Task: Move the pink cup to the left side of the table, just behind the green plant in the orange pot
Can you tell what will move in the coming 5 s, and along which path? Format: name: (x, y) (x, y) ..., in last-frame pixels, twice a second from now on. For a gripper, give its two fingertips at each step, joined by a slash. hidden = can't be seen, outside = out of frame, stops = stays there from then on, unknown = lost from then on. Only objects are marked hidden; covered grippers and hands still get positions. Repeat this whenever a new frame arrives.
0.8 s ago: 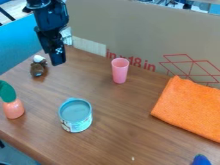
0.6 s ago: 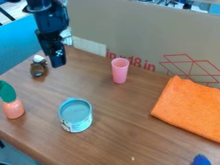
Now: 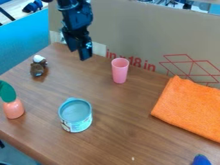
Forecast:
pink plastic cup: (120, 70) (120, 70) (120, 70) (120, 70) (120, 70) (119, 70) (118, 71) (107, 71) (59, 65) (14, 61) (11, 76)
black robot gripper: (86, 59)/(74, 50) (102, 60)/(88, 52) (112, 61)/(97, 53) (117, 61)/(101, 54) (118, 64)/(102, 57) (117, 65)/(105, 61) (115, 66)/(109, 66) (103, 66)/(99, 66) (56, 60)/(52, 58) (10, 55)/(7, 53) (7, 71)/(4, 68)

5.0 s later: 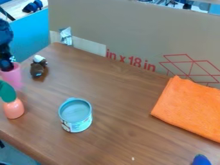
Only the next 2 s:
pink plastic cup: (11, 76) (17, 80) (19, 82) stops
black robot gripper: (7, 71)/(4, 68) (13, 76)/(10, 73) (18, 76)/(9, 71) (43, 59)/(32, 50) (58, 48)/(46, 38)

